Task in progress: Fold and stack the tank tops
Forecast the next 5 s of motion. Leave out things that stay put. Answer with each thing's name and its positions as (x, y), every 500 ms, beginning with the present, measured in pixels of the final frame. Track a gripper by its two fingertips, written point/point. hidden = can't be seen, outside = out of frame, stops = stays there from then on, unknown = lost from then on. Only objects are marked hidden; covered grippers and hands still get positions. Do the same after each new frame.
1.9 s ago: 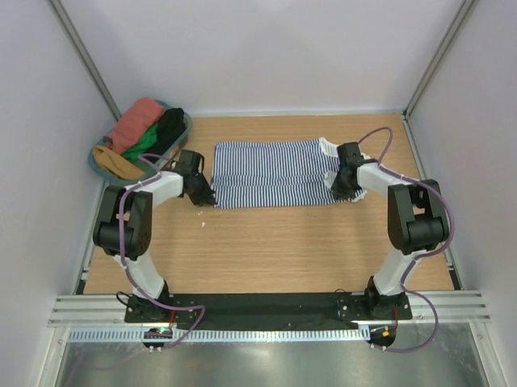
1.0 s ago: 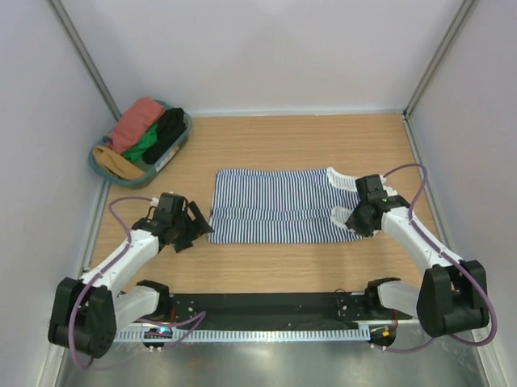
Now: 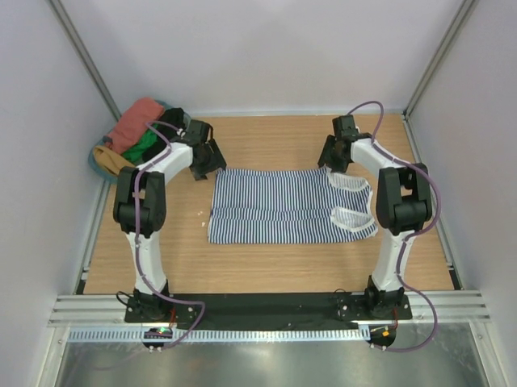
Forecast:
blue and white striped tank top: (289, 206) (289, 206) (289, 206) (290, 208) (291, 215) (291, 218) (289, 221) (291, 218) (289, 212) (289, 211) (291, 206)
robot's left gripper: (208, 178)/(224, 169) (214, 177)/(220, 173) (219, 175)/(219, 175) (216, 175)/(216, 175) (214, 190)/(214, 190) (215, 209)/(215, 209) (209, 225)/(212, 224) (211, 230)/(212, 229) (205, 229)/(212, 226) (210, 228)/(220, 223) (231, 233)/(231, 233)
robot's right gripper: (320, 167)/(332, 171) (325, 171)/(327, 172) (326, 170)/(326, 170) (330, 173)/(330, 173) (337, 193)/(337, 193) (340, 212)/(340, 212) (339, 226)/(342, 228) (341, 220)/(341, 220) (338, 207)/(339, 207) (338, 206)/(338, 206) (332, 192)/(333, 192)

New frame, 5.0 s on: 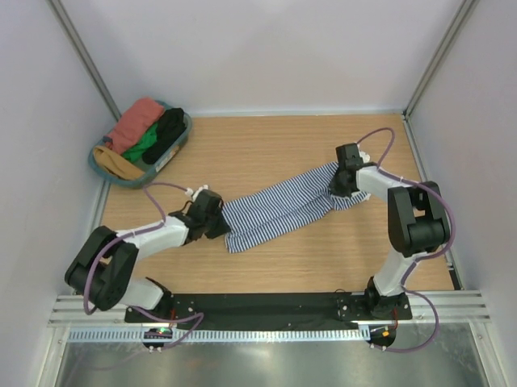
blue and white striped tank top: (291, 206) (292, 211) (294, 216) (294, 216) (294, 216) (294, 216) (294, 213) (295, 206) (297, 199) stops
robot's left gripper: (230, 231)/(230, 230) (260, 271)/(261, 271) (277, 279)/(281, 279) (266, 288)/(285, 284) (237, 284)/(257, 279) (232, 267)/(250, 262) (251, 267)/(262, 265) (265, 259)/(276, 256) (265, 253)/(275, 250) (271, 250)/(283, 247) (275, 251)/(286, 248)
robot's right gripper: (333, 194)/(334, 194) (310, 167)/(315, 169) (298, 160)/(306, 162) (307, 136)/(321, 140) (326, 175)/(340, 179) (321, 184)/(333, 188) (323, 175)/(324, 176) (316, 156)/(317, 156) (314, 160)/(328, 167) (328, 216)/(341, 221) (324, 245)/(337, 250)

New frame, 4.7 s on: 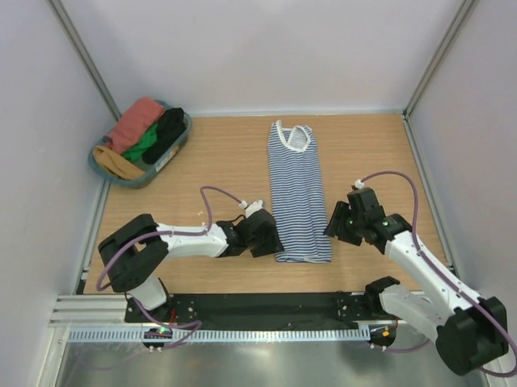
blue and white striped tank top: (298, 195) (298, 195) (298, 197) (295, 199) (294, 194) (293, 184) (293, 173) (294, 167) (294, 162) (294, 158) (295, 155)
robot's left gripper: (272, 251)/(283, 249) (281, 250)/(291, 247) (282, 252)/(285, 252) (267, 257)/(278, 254) (270, 261)/(274, 260) (274, 257)/(274, 257) (273, 211)/(274, 211) (275, 185)/(275, 185) (276, 177)/(276, 177) (280, 161)/(280, 161) (278, 154)/(278, 154)
robot's right gripper: (325, 233)/(339, 238) (329, 251)/(340, 255) (330, 261)/(335, 263) (323, 266)/(323, 266) (322, 264)/(322, 264) (322, 252)/(322, 252) (317, 208)/(317, 208) (317, 185)/(317, 185) (319, 174)/(319, 174) (322, 163)/(322, 163) (322, 158)/(323, 158)

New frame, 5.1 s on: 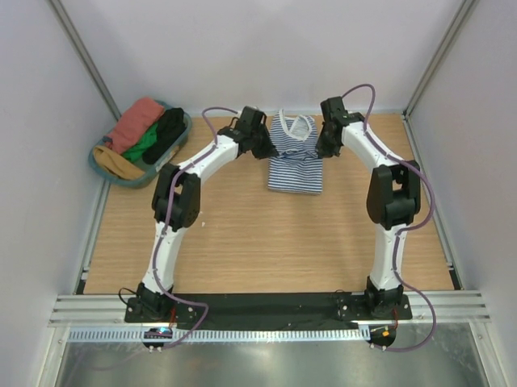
blue and white striped tank top: (295, 154) (294, 153) (294, 153) (294, 153) (293, 154) (293, 154) (289, 172) (287, 196) (286, 210) (283, 208) (282, 207)
robot's left gripper: (278, 155)/(279, 154) (261, 157)/(278, 147) (265, 177)/(282, 170) (266, 187)/(280, 182) (271, 187)/(277, 184) (272, 187)/(272, 187) (268, 210)/(268, 210) (259, 242)/(260, 242) (243, 256)/(256, 253) (246, 259)/(261, 255) (244, 256)/(258, 251)
robot's right gripper: (321, 157)/(321, 157) (312, 155)/(330, 162) (310, 177)/(326, 183) (309, 186)/(322, 191) (311, 187)/(317, 189) (315, 189)/(316, 190) (318, 210)/(318, 210) (313, 241)/(314, 241) (317, 247)/(329, 251) (314, 250)/(320, 251) (306, 253)/(312, 254)

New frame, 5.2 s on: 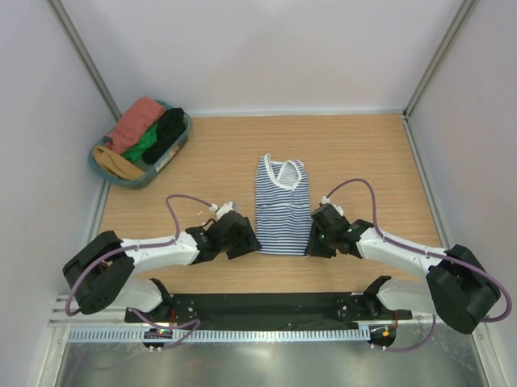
blue and white striped tank top: (282, 207) (281, 210) (281, 211) (279, 209) (279, 209) (285, 218) (286, 227) (286, 226) (285, 218) (285, 210) (284, 203)
robot's left gripper: (247, 251)/(261, 246) (260, 251)/(260, 251) (258, 247)/(258, 247) (259, 222)/(259, 222) (256, 218)/(256, 218) (262, 249)/(262, 249) (274, 268)/(274, 268) (275, 268)/(276, 268) (267, 245)/(267, 245) (258, 212)/(258, 212) (255, 185)/(258, 183)
robot's right gripper: (306, 253)/(311, 254) (309, 255)/(309, 255) (309, 247)/(309, 247) (306, 225)/(306, 225) (302, 215)/(302, 215) (318, 250)/(318, 250) (320, 246)/(320, 246) (323, 247)/(323, 247) (311, 221)/(311, 221) (305, 193)/(305, 193) (289, 170)/(298, 173)

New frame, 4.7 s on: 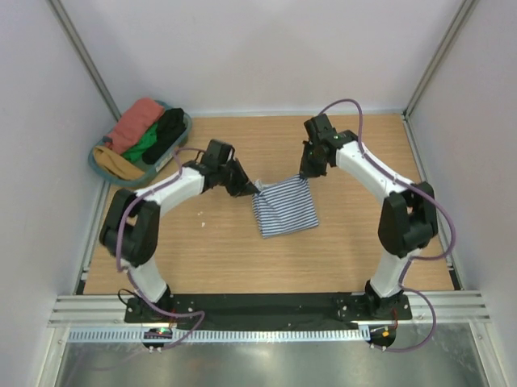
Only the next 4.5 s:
blue and white striped tank top: (284, 206) (284, 200) (284, 200) (282, 196) (281, 192) stops
robot's left gripper: (259, 192)/(259, 192) (246, 187)/(257, 177) (254, 179)/(263, 174) (273, 185)/(273, 185) (256, 179)/(256, 179) (268, 165)/(269, 165) (284, 172)/(284, 172) (268, 167)/(279, 160) (227, 180)/(240, 173) (210, 202)/(224, 196)
robot's right gripper: (302, 177)/(302, 177) (285, 171)/(301, 175) (305, 171)/(306, 171) (287, 181)/(287, 181) (299, 176)/(299, 176) (290, 183)/(290, 183) (282, 205)/(282, 205) (289, 192)/(297, 197) (306, 176)/(318, 179) (303, 184)/(308, 185)

